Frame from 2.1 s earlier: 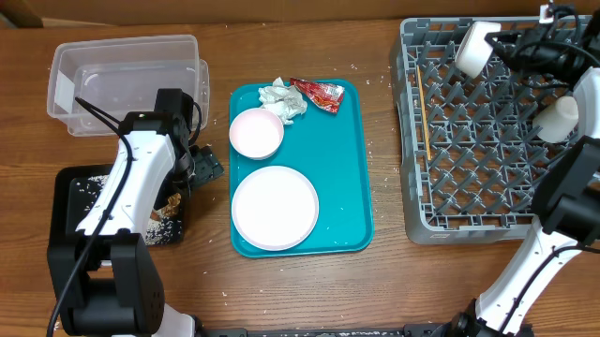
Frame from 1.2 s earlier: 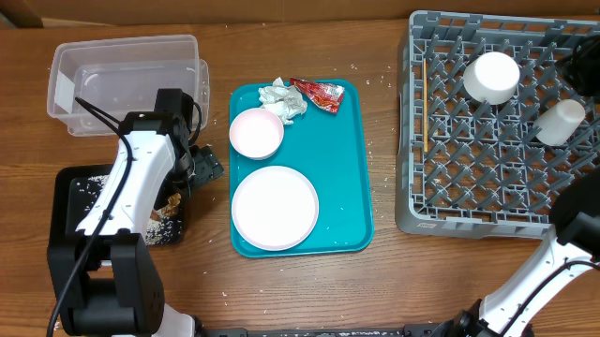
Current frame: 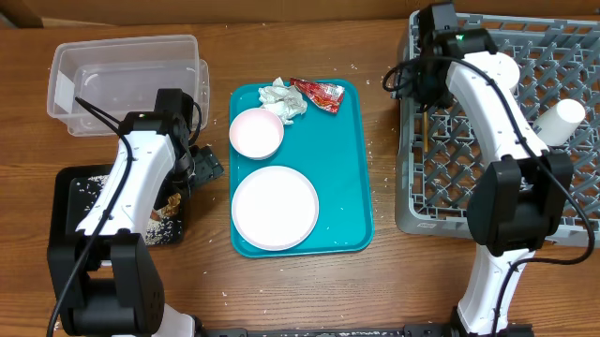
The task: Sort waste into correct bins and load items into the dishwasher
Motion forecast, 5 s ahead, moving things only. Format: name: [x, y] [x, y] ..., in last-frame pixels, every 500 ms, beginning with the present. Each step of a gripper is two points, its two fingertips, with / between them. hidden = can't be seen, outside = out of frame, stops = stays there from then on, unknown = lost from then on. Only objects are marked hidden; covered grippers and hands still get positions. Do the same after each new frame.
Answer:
robot's right gripper: [398, 95]/[426, 100] [399, 110]/[413, 112] [405, 119]/[411, 119] [405, 123]/[410, 122] [403, 125]/[409, 123] [403, 130]/[409, 129] [390, 135]/[411, 130] [374, 92]/[418, 90] [304, 90]/[337, 92] [259, 131]/[284, 133] [265, 137]/[290, 139]

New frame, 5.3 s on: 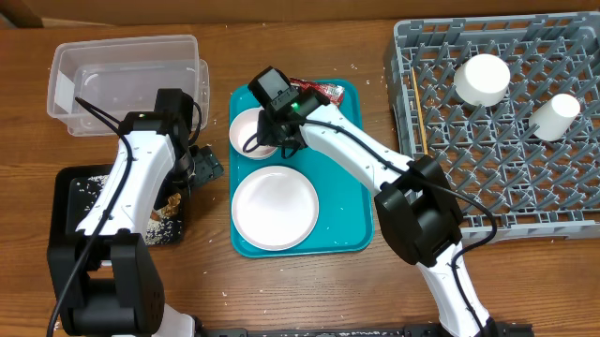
pink bowl: [256, 133] [266, 125] [275, 117] [285, 110] [469, 43] [581, 101] [571, 109] [561, 116] [548, 120] [572, 109] [568, 110]
robot's right gripper: [268, 137]/[286, 138] [271, 139]/[286, 140] [280, 145]/[281, 145] [322, 112]/[322, 112] [514, 62]/[514, 62] outside [583, 148]/[583, 148] [568, 145]/[568, 145] [557, 140]/[557, 140] [582, 123]/[582, 123] [578, 124]/[578, 124]

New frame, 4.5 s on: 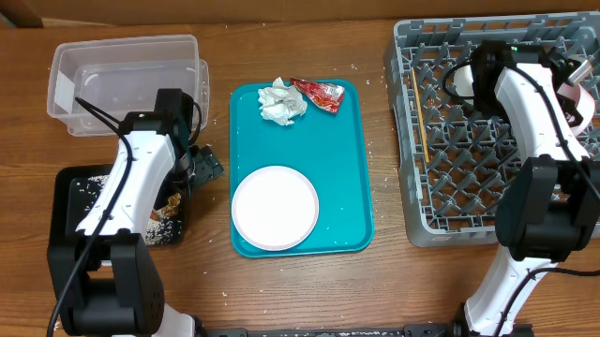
pink bowl: [572, 109] [568, 110] [547, 112] [554, 108] [547, 117] [526, 119] [505, 122] [489, 123] stops
robot's right gripper: [582, 123]/[582, 123] [578, 124]/[578, 124] [563, 123]/[563, 123] [563, 118]/[563, 118] [555, 132]/[557, 133] [543, 133]/[543, 134] [479, 115]/[515, 129] [485, 78]/[509, 90] [515, 78]/[515, 78] [487, 98]/[487, 98] [485, 102]/[485, 102]

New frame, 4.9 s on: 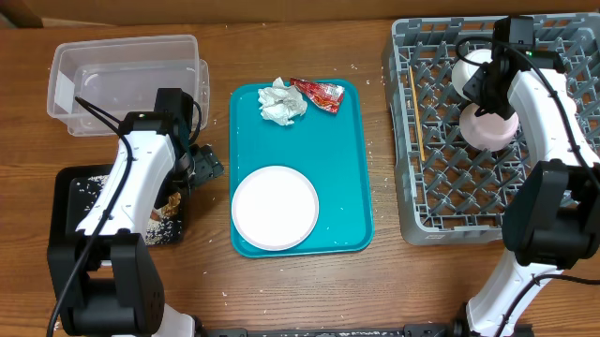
robot's right gripper: [485, 101]/[485, 101] [486, 76]/[490, 79] [485, 46]/[491, 51] [479, 55]/[484, 59] [497, 47]/[507, 54] [394, 56]/[426, 68] [288, 81]/[327, 80] [286, 120]/[325, 123] [313, 173]/[347, 172] [301, 207]/[326, 201] [309, 197]/[331, 193]

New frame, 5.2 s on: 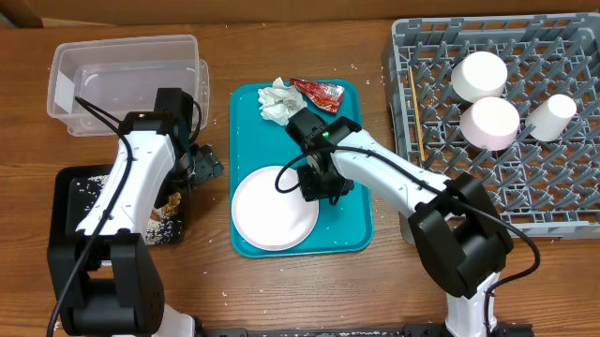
pale pink plate: [275, 208] [275, 208] [275, 208] [283, 210] [400, 91] [484, 22] [485, 29] [466, 34] [454, 56] [451, 62] [451, 62]
robot's right gripper: [311, 197]/[327, 194] [315, 201]/[327, 199] [314, 200]/[323, 199] [329, 205]/[329, 205] [453, 104]/[454, 104] [537, 49]/[537, 49] [501, 54]/[502, 54] [487, 62]/[487, 62] [460, 64]/[482, 69] [398, 41]/[452, 56] [368, 75]/[418, 87]

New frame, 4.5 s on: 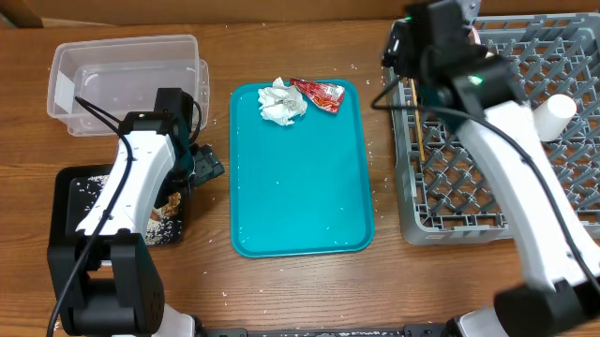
small crumpled white tissue: [280, 110] [280, 110] [280, 110] [280, 110] [280, 110] [280, 110] [280, 110] hidden hidden [285, 115] [272, 126]
robot's left gripper: [169, 200]/[210, 177] [169, 200]/[210, 177] [169, 200]/[210, 177] [162, 199]/[205, 178] [184, 191]/[223, 167] [268, 192]/[306, 176] [270, 133]/[313, 124] [257, 104]/[299, 95] [273, 105]/[290, 103] [280, 112]/[280, 112] [260, 94]/[261, 94]
robot's right gripper: [398, 41]/[452, 56] [368, 75]/[418, 87] [567, 83]/outside [580, 86]/outside stops

